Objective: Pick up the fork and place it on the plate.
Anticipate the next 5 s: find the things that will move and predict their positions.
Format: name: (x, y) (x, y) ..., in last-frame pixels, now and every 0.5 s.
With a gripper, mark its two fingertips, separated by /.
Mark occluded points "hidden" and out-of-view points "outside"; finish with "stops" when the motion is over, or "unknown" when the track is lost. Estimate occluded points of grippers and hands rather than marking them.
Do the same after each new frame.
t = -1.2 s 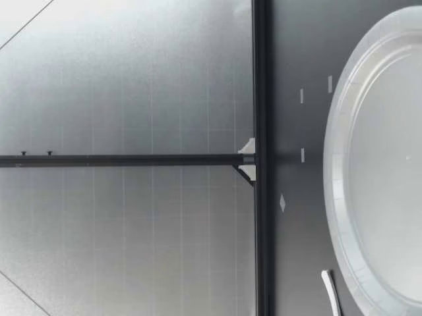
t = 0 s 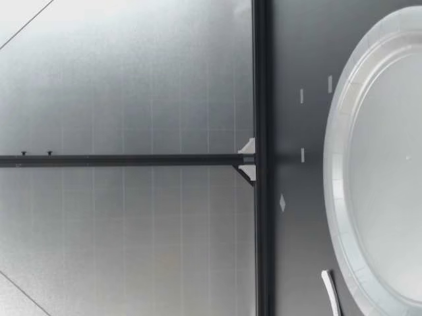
silver fork: (332, 298) (332, 298) (332, 298) (332, 298) (332, 298) (332, 298) (332, 298) (319, 295) (254, 284) (188, 272) (124, 259)

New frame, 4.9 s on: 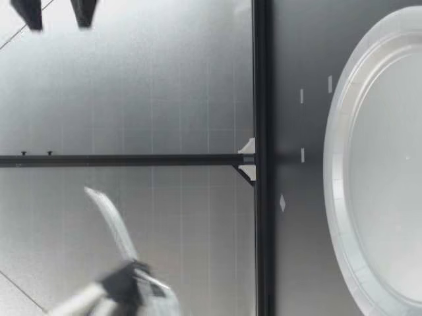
silver fork: (136, 263) (75, 241) (52, 230) (66, 230) (78, 234) (98, 209) (176, 130) (274, 55) (332, 25) (365, 28) (378, 30)
left gripper: (133, 262)/(146, 267) (69, 222)/(87, 226) (45, 204)/(65, 210) (57, 204)/(76, 210) (65, 208)/(94, 216) (53, 209)/(114, 225) outside outside outside outside outside
right gripper: (37, 29)/(84, 27) (26, 116)/(82, 123) (15, 161)/(72, 171) (49, 172)/(73, 177) (59, 183)/(83, 185) (117, 152)/(136, 152) (196, 101)/(210, 99) outside outside outside outside

